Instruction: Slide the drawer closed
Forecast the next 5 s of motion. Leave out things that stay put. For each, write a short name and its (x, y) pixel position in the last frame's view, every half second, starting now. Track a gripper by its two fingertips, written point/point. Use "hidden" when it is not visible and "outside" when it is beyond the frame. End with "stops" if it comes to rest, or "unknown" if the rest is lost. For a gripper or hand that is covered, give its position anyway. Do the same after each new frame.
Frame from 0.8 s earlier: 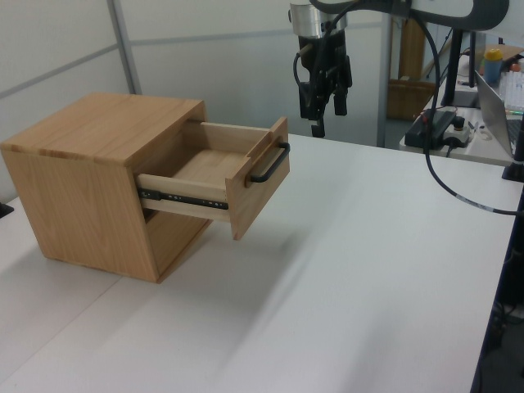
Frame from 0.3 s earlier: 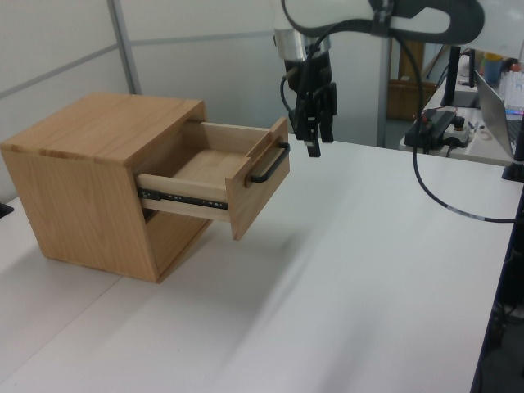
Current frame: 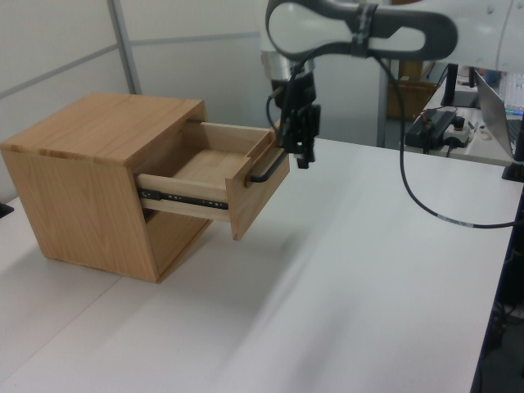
wooden drawer with black handle: (219, 174) (214, 173) (196, 170) (174, 164) (167, 162) stops
gripper: (311, 161)/(304, 168) (271, 176)/(271, 176) (244, 170)/(244, 170) (193, 159)/(193, 159) (181, 154)/(181, 155) (213, 149)/(213, 149) (270, 147)/(270, 147) (295, 130)/(282, 140) (304, 125)/(283, 145) (312, 127)/(291, 147) (328, 131)/(307, 151)

